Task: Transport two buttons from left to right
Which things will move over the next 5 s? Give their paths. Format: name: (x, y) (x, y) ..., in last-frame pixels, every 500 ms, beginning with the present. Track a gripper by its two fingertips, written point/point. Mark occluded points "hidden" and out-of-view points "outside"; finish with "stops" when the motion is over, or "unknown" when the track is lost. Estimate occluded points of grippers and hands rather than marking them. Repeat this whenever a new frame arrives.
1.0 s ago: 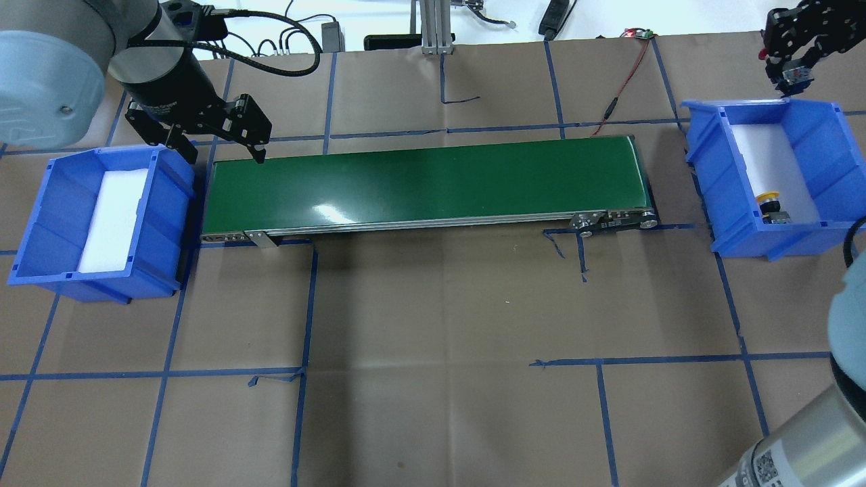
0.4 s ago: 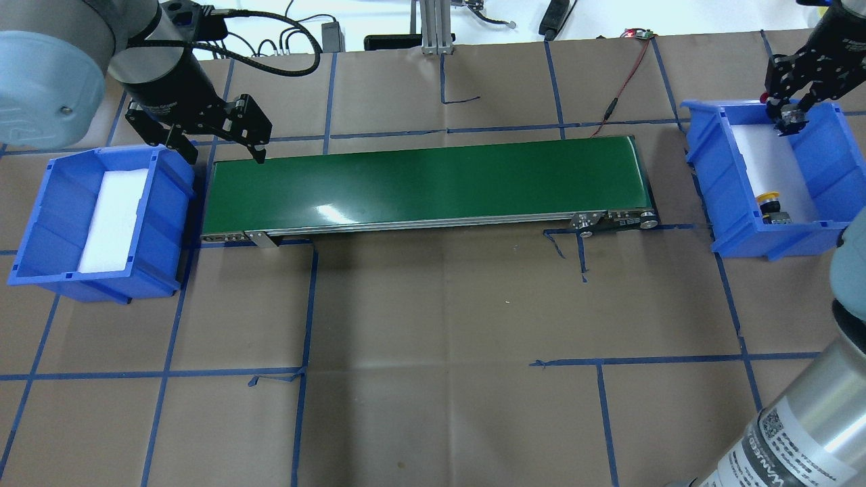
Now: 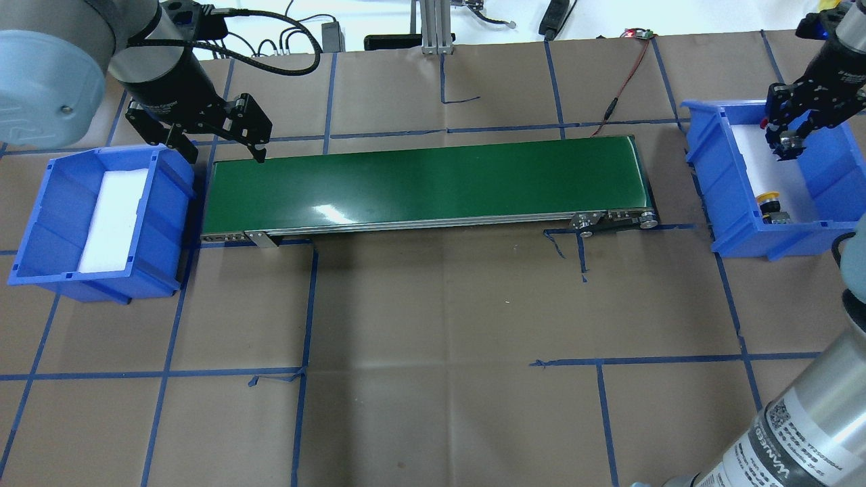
red-capped push button: (782, 139) (768, 158) (762, 159) stops
robot's right gripper: (774, 137)/(797, 140) (759, 156)/(781, 158) (753, 158)/(775, 160) (742, 154)/(775, 158) (746, 131)/(797, 137) (778, 104)/(843, 108) (663, 86)/(737, 88) (578, 135)/(651, 134) (591, 161)/(667, 157) (585, 155)/(661, 152) (566, 146)/(639, 146)

